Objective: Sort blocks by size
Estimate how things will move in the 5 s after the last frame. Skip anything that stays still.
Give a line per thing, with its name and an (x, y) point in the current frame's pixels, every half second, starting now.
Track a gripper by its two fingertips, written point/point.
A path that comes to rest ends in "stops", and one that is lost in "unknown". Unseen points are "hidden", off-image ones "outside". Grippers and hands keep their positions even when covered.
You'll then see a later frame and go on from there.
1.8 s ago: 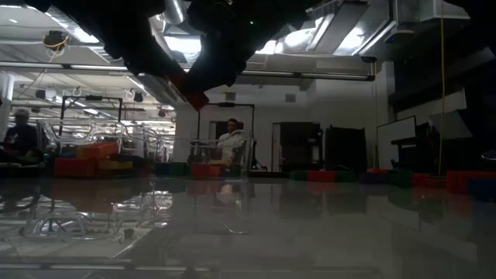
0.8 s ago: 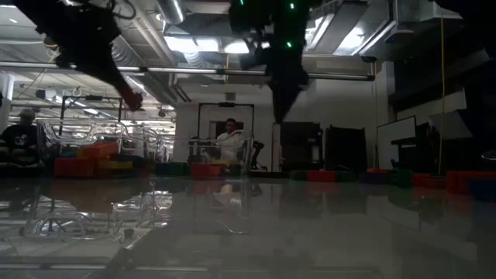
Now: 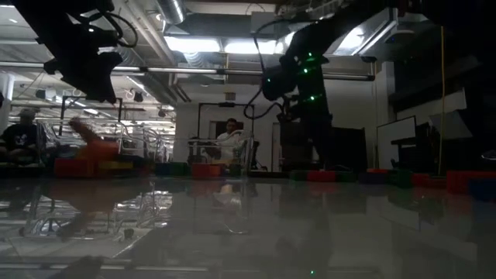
long orange block: (87, 135) (70, 153) stops
long red block: (321, 176) (321, 176) (316, 174) (281, 167) (239, 145) (198, 124) (182, 114) (179, 112) (177, 104) (162, 92) (128, 104)
robot's left gripper: (104, 100)/(115, 102) (105, 101)/(115, 103) (112, 98)/(122, 99) (147, 77)/(150, 70) (148, 85)/(142, 76) (175, 104)/(167, 99) (182, 102)/(177, 97) (180, 101)/(178, 98) (180, 96)/(178, 93) (163, 81)/(165, 79) (120, 90)/(126, 89)
robot's right gripper: (324, 155)/(324, 151) (319, 171)/(320, 167) (315, 176)/(316, 176) (276, 164)/(276, 168) (196, 120)/(195, 125) (180, 112)/(181, 117) (171, 102)/(173, 108) (168, 99)/(170, 104) (178, 109)/(186, 116) (283, 108)/(280, 105) (329, 143)/(327, 143)

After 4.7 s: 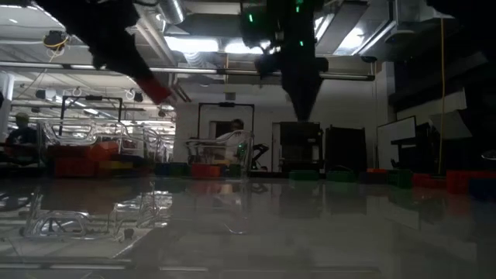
long red block: (153, 87) (111, 116) (119, 148) stops
long dark blue block: (374, 177) (374, 177) (373, 177) (368, 178) (339, 168) (253, 116) (181, 70) (164, 47) (157, 37) (157, 42) (146, 69)
robot's left gripper: (148, 80)/(151, 78) (114, 96)/(121, 97) (110, 111)/(121, 114) (111, 111)/(121, 113) (128, 105)/(138, 106) (152, 98)/(156, 92) (153, 86)/(150, 78) (166, 70)/(163, 61) (172, 58)/(170, 53) (170, 58)/(170, 56) (152, 94)/(153, 93)
robot's right gripper: (306, 117)/(302, 117) (346, 154)/(346, 153) (376, 176)/(369, 169) (372, 181)/(371, 180) (338, 176)/(337, 175) (239, 121)/(239, 121) (174, 49)/(176, 50) (159, 25)/(161, 27) (155, 14)/(157, 17) (156, 16)/(160, 21) (201, 42)/(210, 44)

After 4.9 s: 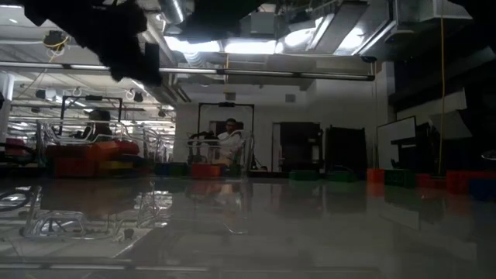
long dark blue block: (153, 64) (121, 91) (111, 120) (121, 135) stops
long green block: (304, 175) (304, 175) (304, 175) (304, 175) (306, 175) (309, 175) (309, 175) (307, 174) (309, 170) (301, 173) (276, 173)
robot's left gripper: (160, 84)/(160, 83) (119, 112)/(122, 112) (112, 114)/(120, 116) (111, 115)/(121, 116) (111, 115)/(121, 116) (111, 115)/(121, 116) (111, 115)/(121, 116) (111, 115)/(121, 116) (115, 117)/(124, 118) (130, 114)/(135, 112) (131, 112)/(135, 108)
robot's right gripper: (182, 33)/(191, 37) (284, 107)/(286, 105) (301, 143)/(301, 140) (305, 166)/(301, 163) (304, 168)/(301, 165) (314, 166)/(310, 163) (318, 168)/(312, 167) (309, 176)/(307, 176) (318, 169)/(318, 171) (310, 174)/(304, 177) (276, 180)/(272, 177)

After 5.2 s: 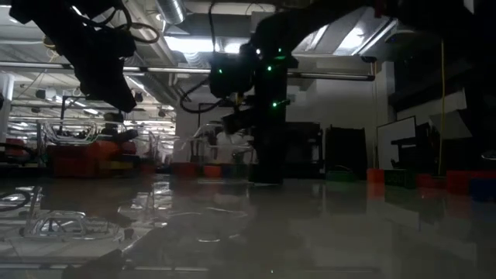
long green block: (267, 174) (268, 170) (276, 173) (213, 117) (162, 72) (160, 71) (161, 72) (161, 72) (153, 63) (148, 57) (150, 58)
robot's left gripper: (131, 111)/(135, 107) (131, 111)/(134, 107) (130, 111)/(133, 106) (134, 84)/(129, 73) (140, 68)/(133, 54) (144, 62)/(136, 49) (145, 65)/(136, 53) (145, 68)/(137, 56) (145, 67)/(137, 55) (143, 64)/(139, 58) (143, 64)/(139, 58)
robot's right gripper: (269, 177)/(267, 175) (272, 175)/(272, 174) (279, 178)/(278, 178) (242, 153)/(238, 154) (148, 66)/(150, 69) (152, 71)/(157, 76) (147, 67)/(153, 73) (158, 75)/(164, 81) (138, 54)/(144, 63) (134, 50)/(140, 59) (135, 51)/(142, 61)

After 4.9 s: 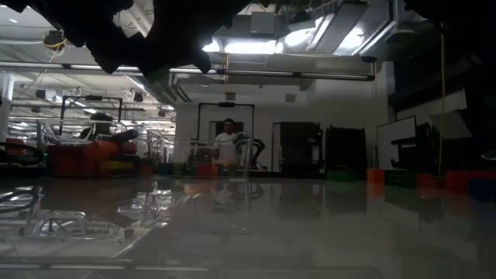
long green block: (148, 57) (157, 65) (131, 88) (105, 112) hidden hidden hidden hidden hidden hidden hidden
long green block: (341, 176) (341, 176) (341, 176) (341, 176) (341, 176) (341, 176) (337, 175) (315, 170) (246, 130) (179, 74) (182, 72)
robot's left gripper: (143, 64)/(140, 58) (152, 69)/(151, 64) (123, 91)/(129, 90) (99, 107)/(109, 106) (99, 109)/(111, 109) (99, 109)/(111, 109) (100, 111)/(112, 110) (110, 110)/(120, 108) (143, 81)/(142, 68) (154, 62)/(146, 44) (166, 76)/(158, 60)
robot's right gripper: (135, 51)/(141, 60) (181, 63)/(190, 77) (281, 74)/(283, 80) (306, 109)/(309, 110) (334, 163)/(339, 160) (337, 177)/(342, 172) (334, 179)/(338, 179) (322, 181)/(324, 181) (233, 133)/(235, 137) (164, 62)/(168, 70) (169, 67)/(174, 75)

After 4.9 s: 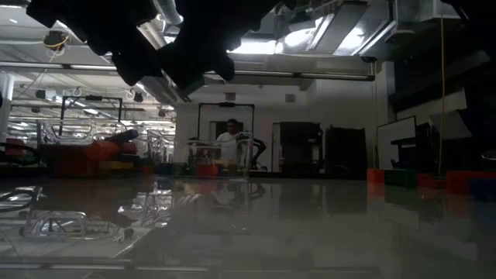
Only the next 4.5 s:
long green block: (180, 71) (189, 80) (185, 75) (175, 66) (173, 64) (174, 63) (174, 63) (131, 89) hidden hidden
robot's left gripper: (165, 74)/(157, 58) (166, 76)/(157, 59) (168, 72)/(160, 56) (168, 72)/(159, 56) (166, 69)/(162, 61) (165, 70)/(162, 62) (166, 64)/(163, 57) (120, 88)/(124, 86) (99, 108)/(108, 109) (103, 115)/(112, 115)
robot's right gripper: (165, 62)/(169, 70) (184, 81)/(190, 88) (169, 67)/(175, 76) (155, 49)/(161, 60) (157, 52)/(163, 63) (158, 50)/(165, 64) (227, 65)/(234, 87) (352, 84)/(341, 99) outside/(466, 100) outside

